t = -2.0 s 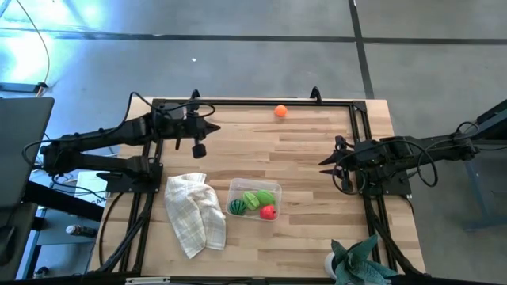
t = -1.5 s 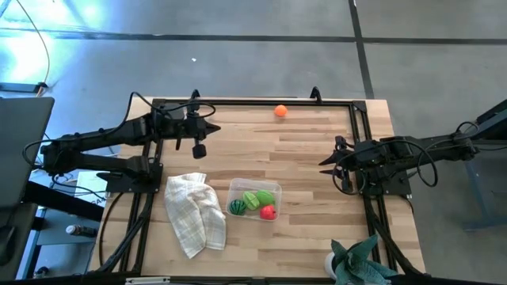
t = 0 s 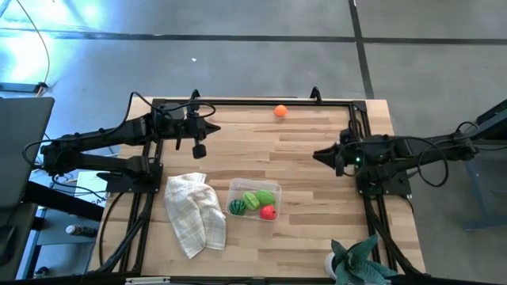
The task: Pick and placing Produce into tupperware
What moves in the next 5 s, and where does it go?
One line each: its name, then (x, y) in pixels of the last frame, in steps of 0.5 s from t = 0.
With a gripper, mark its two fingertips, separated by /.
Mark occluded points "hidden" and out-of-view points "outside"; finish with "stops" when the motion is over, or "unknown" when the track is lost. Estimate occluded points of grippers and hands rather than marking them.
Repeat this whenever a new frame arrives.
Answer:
robot's right gripper: (312, 157)/(313, 154) (305, 136)/(305, 134) (276, 129)/(278, 127) (263, 109)/(271, 107) (275, 112)/(283, 111) (277, 110)/(286, 107) (277, 109)/(286, 107) (273, 110)/(287, 107) (273, 116)/(287, 114) (272, 111)/(286, 110) (272, 111)/(285, 110)

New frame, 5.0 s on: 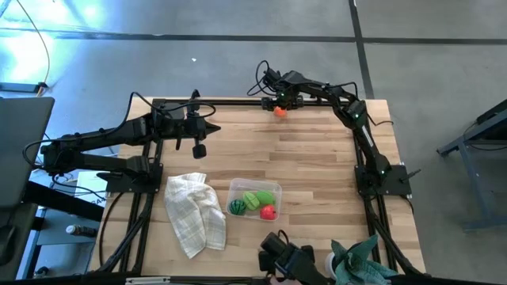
orange toy fruit: (280, 111) (282, 111) (281, 111) (280, 111) (278, 110) (275, 115) (275, 126) (281, 162) hidden (253, 204) (253, 206)
robot's right gripper: (272, 111)/(285, 110) (274, 115)/(286, 114) (273, 116)/(284, 114) (273, 116)/(283, 114) (271, 114)/(281, 112) (267, 122)/(277, 117) (266, 133)/(274, 125) (279, 170)/(282, 156) (267, 203)/(267, 187) (254, 210)/(252, 196) (255, 215)/(253, 202)

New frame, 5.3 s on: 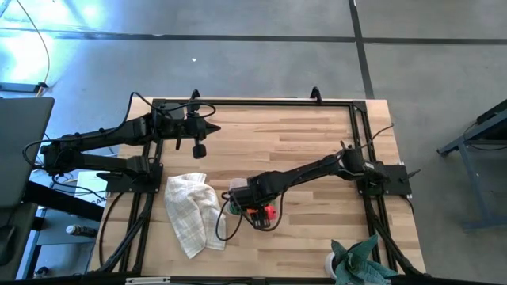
robot's right gripper: (254, 216)/(253, 203) (257, 216)/(254, 204) (258, 216)/(253, 204) (258, 215)/(252, 203) (257, 213)/(251, 201) (256, 213)/(251, 200) (256, 213)/(250, 198) (260, 212)/(254, 197) (262, 217)/(256, 202) (263, 208)/(259, 196) (283, 183)/(282, 179)

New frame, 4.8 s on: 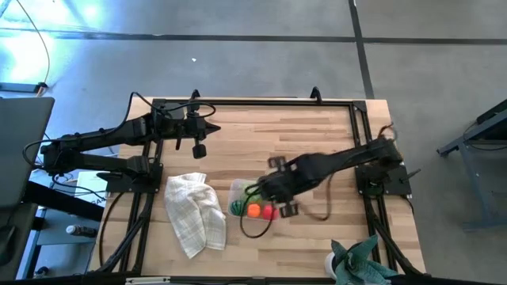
robot's left gripper: (221, 128)/(221, 128) (221, 128)/(221, 128) (221, 128)/(221, 128) (221, 128)/(221, 128) (221, 128)/(221, 128) (217, 148)/(217, 148) (177, 144)/(177, 144) (167, 143)/(167, 143) (150, 136)/(150, 136) (161, 140)/(161, 140) (177, 149)/(177, 149)
robot's right gripper: (272, 196)/(271, 189) (299, 164)/(299, 164) (312, 176)/(312, 175) (305, 185)/(305, 185) (303, 179)/(303, 179) (304, 182)/(304, 182) (306, 182)/(306, 181) (323, 173)/(323, 173) (343, 164)/(343, 163) (360, 153)/(360, 152) (342, 163)/(342, 163)

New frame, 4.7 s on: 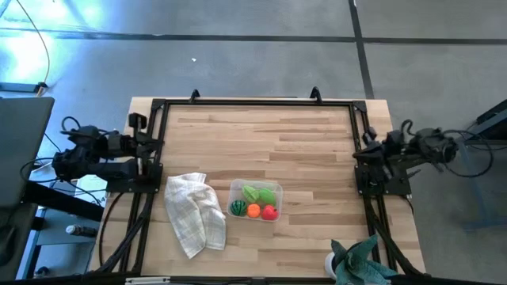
robot's left gripper: (164, 143)/(164, 143) (183, 152)/(183, 152) (192, 159)/(192, 159) (201, 167)/(201, 167) stops
robot's right gripper: (353, 156)/(353, 156) (335, 169)/(335, 168) (328, 173)/(328, 173) (321, 181)/(321, 180) stops

